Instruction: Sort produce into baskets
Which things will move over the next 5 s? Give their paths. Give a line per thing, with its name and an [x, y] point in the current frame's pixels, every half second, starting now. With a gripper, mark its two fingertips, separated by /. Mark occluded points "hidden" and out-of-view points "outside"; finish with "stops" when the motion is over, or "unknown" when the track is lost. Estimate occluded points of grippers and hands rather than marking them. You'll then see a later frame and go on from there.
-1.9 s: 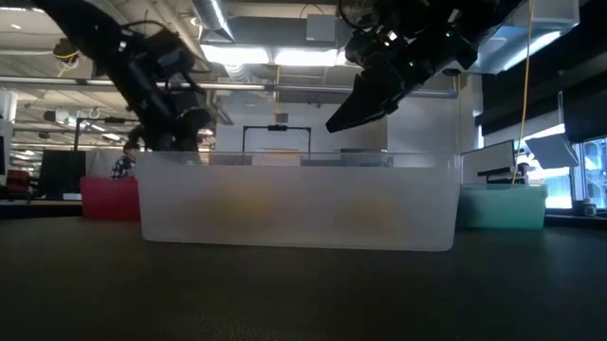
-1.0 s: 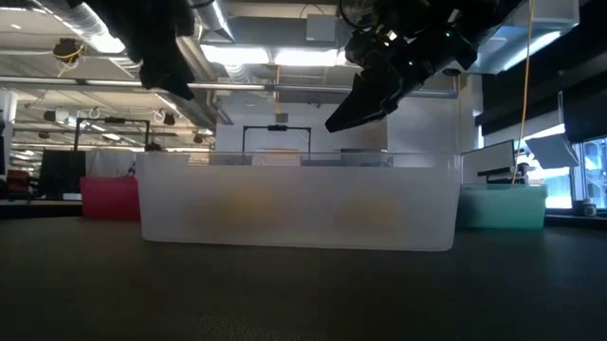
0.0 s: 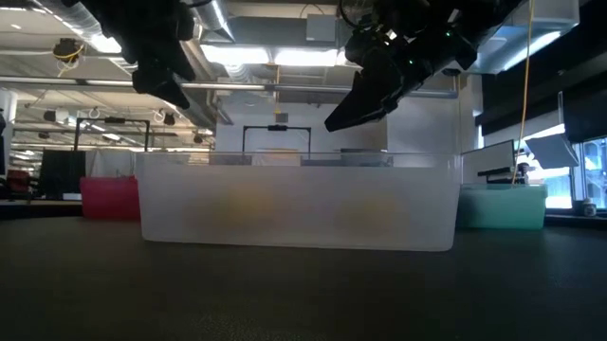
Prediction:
yellow lemon: hidden hidden hidden hidden hidden hidden hidden hidden [42, 100] [186, 66] [285, 111]
left gripper: [184, 108]/[189, 106] [166, 87]/[172, 86] [138, 78]/[145, 76] [71, 116]/[76, 111] [12, 149]/[13, 141] [0, 202]/[0, 188] [0, 225]/[0, 210] [0, 176]/[0, 162] [32, 108]/[49, 99] [188, 63]/[179, 75] [297, 112]/[273, 119]
right gripper: [324, 123]/[329, 132] [324, 122]/[329, 131] [323, 121]/[329, 131] [323, 119]/[328, 130] [323, 119]/[328, 130] [323, 119]/[328, 130] [323, 119]/[328, 130] [323, 109]/[328, 119] [333, 61]/[333, 75] [379, 50]/[382, 57] [422, 98]/[427, 103]

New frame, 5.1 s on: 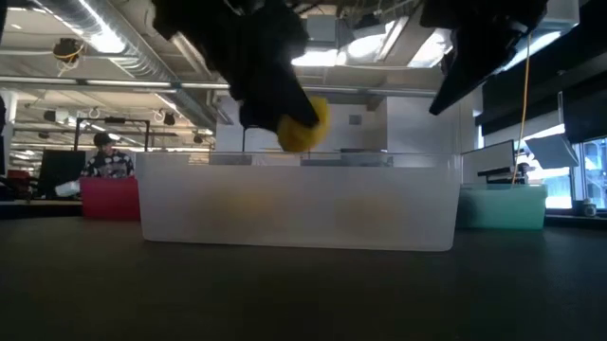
yellow lemon: [303, 123] [308, 161] [310, 208] stops
left gripper: [316, 126]/[289, 131] [317, 171]/[296, 170] [321, 149]/[307, 164] [292, 113]/[285, 134] [287, 120]/[280, 141] stops
right gripper: [430, 110]/[435, 115] [443, 134]/[448, 138] [436, 129]/[441, 134] [438, 101]/[444, 106] [536, 90]/[545, 92] outside outside outside outside outside outside

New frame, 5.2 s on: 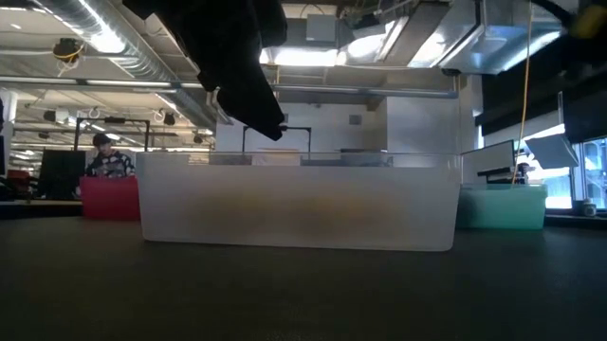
yellow lemon: hidden hidden [390, 142] [387, 191] [388, 211] stops
left gripper: [284, 119]/[279, 140] [269, 130]/[264, 143] [255, 141]/[250, 145] [253, 146]/[248, 149] [254, 158]/[248, 159] [256, 154]/[250, 156] [259, 150]/[252, 152] [269, 142]/[263, 147] [277, 140]/[271, 146] stops
right gripper: outside outside [379, 149]/[395, 145] [379, 195]/[392, 189] [381, 192]/[392, 185] [418, 134]/[424, 135] outside outside outside outside outside

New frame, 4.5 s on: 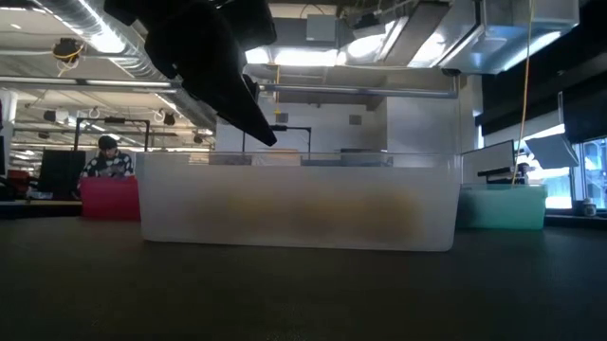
dark avocado: hidden hidden hidden hidden [520, 51] [513, 78] [502, 123] [491, 169] [483, 203] hidden hidden
left gripper: [276, 141]/[270, 147] [276, 141]/[270, 146] [276, 141]/[270, 146] [267, 131]/[262, 136] [253, 114]/[248, 119] [247, 105]/[241, 111] [245, 102]/[239, 107] [243, 99]/[238, 104] [247, 97]/[242, 101] [247, 97]/[242, 101] [261, 98]/[256, 102]
right gripper: outside outside outside outside [493, 59]/[555, 68] [489, 85]/[543, 93] [483, 129]/[522, 135] [477, 174]/[502, 177] [471, 203]/[491, 205] [469, 200]/[491, 202] [428, 127]/[446, 138]

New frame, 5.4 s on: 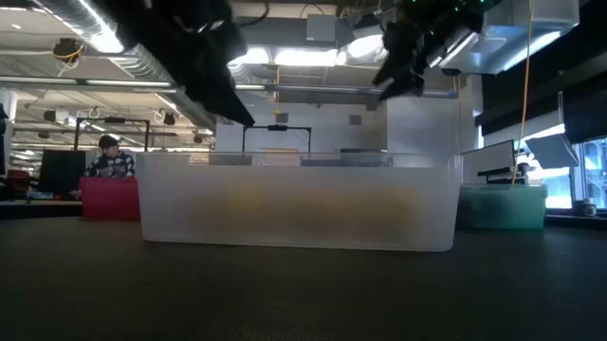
left gripper: [254, 122]/[249, 127] [210, 89]/[205, 95] [179, 90]/[175, 96] [175, 98]/[172, 104] [172, 121]/[169, 128] stops
right gripper: [373, 84]/[378, 99] [357, 59]/[358, 65] [377, 56]/[380, 63] [440, 78]/[443, 84] [457, 113]/[459, 120] [469, 101]/[470, 108] [469, 100]/[470, 107] [469, 100]/[470, 107] [471, 99]/[473, 106] stops

